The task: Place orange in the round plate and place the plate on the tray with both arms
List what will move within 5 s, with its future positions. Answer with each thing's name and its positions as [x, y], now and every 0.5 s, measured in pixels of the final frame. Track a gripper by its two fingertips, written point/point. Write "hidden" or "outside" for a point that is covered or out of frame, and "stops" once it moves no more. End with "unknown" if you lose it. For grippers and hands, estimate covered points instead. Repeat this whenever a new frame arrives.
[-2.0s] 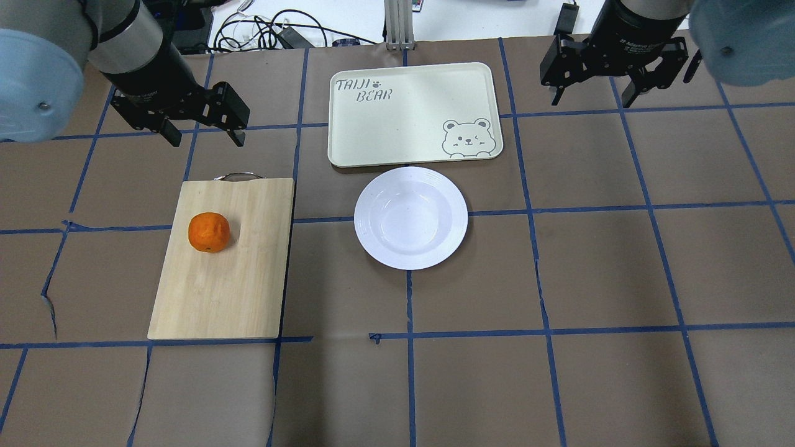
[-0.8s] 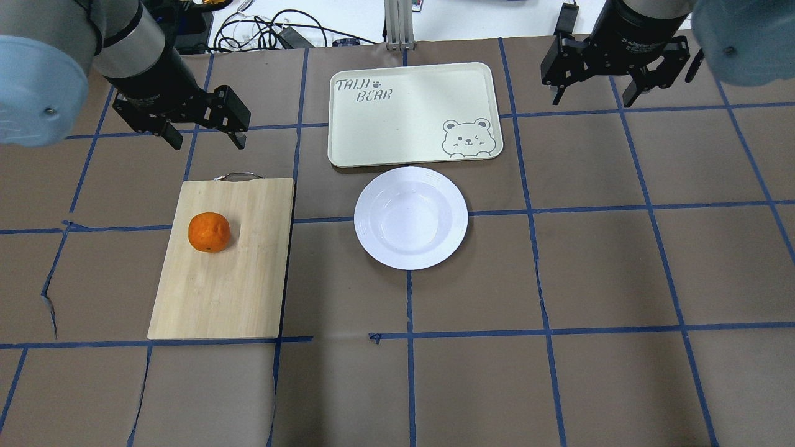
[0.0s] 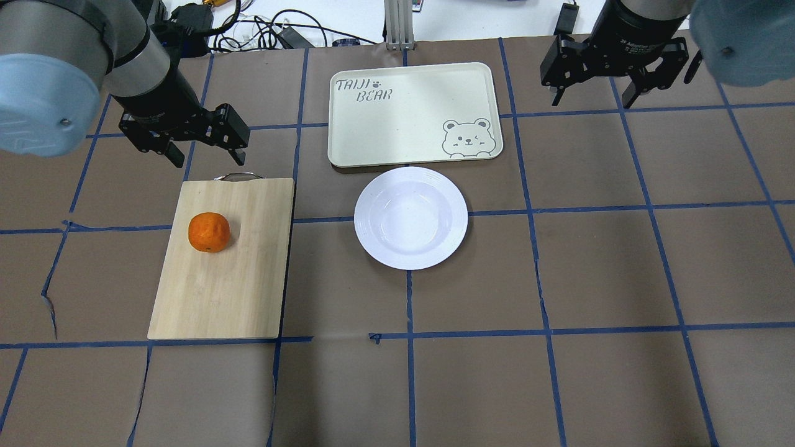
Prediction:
orange: [209, 232] [209, 232] [209, 232] [209, 232] [209, 232] [209, 232] [209, 232] [208, 233] [207, 234] [207, 225] [226, 193]
robot's left gripper: [184, 162]/[240, 159] [181, 162]/[236, 158] [178, 162]/[234, 158] [157, 170]/[214, 168] [155, 206]/[207, 203] [160, 210]/[209, 209] [166, 215]/[213, 212] [175, 218]/[219, 215] [185, 228]/[225, 225] [189, 225]/[222, 223] [214, 181]/[248, 172]

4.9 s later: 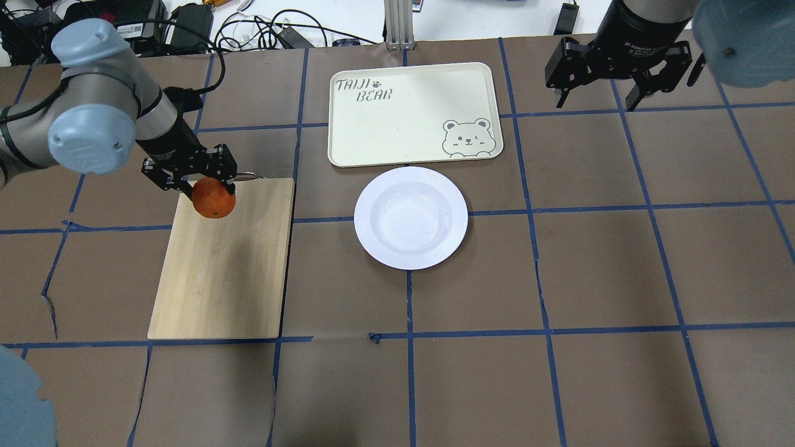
orange: [214, 197] [283, 172] [348, 161] [397, 179] [414, 206] stops
robot's left gripper: [204, 188]/[239, 180] [264, 167]/[296, 152] [328, 161]/[358, 144] [384, 176]/[414, 160] [392, 205]/[425, 187] [368, 174]/[410, 154] [260, 129]/[313, 121] [180, 118]/[239, 110] [169, 127]/[230, 118] [167, 123]/[228, 113] [159, 121]/[222, 115]
robot's right gripper: [561, 103]/[626, 105] [564, 104]/[629, 107] [573, 105]/[637, 109] [571, 116]/[635, 120] [571, 122]/[634, 126] [571, 123]/[632, 129] [545, 149]/[598, 158] [492, 196]/[533, 209] [459, 202]/[495, 219] [444, 212]/[480, 229] [437, 223]/[470, 237]

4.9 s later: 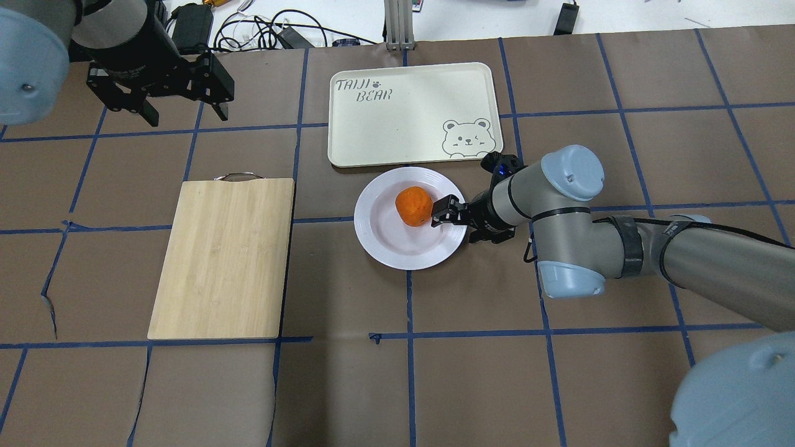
orange: [415, 205] [415, 205] [411, 203] [406, 202] [417, 173] [426, 115] [410, 101] [392, 108] [400, 108] [405, 108] [406, 109]
white round plate: [411, 217] [411, 217] [411, 213] [410, 209] [419, 165] [420, 111] [416, 100] [413, 106] stops
robot's right gripper: [437, 222]/[471, 236] [438, 227]/[468, 240] [440, 233]/[452, 238] [444, 219]/[446, 220] [451, 179]/[453, 181] [451, 123]/[453, 125] [443, 113]/[445, 115] [439, 101]/[453, 118] [485, 64]/[522, 88] [550, 60]/[607, 67] [576, 72]/[648, 77]

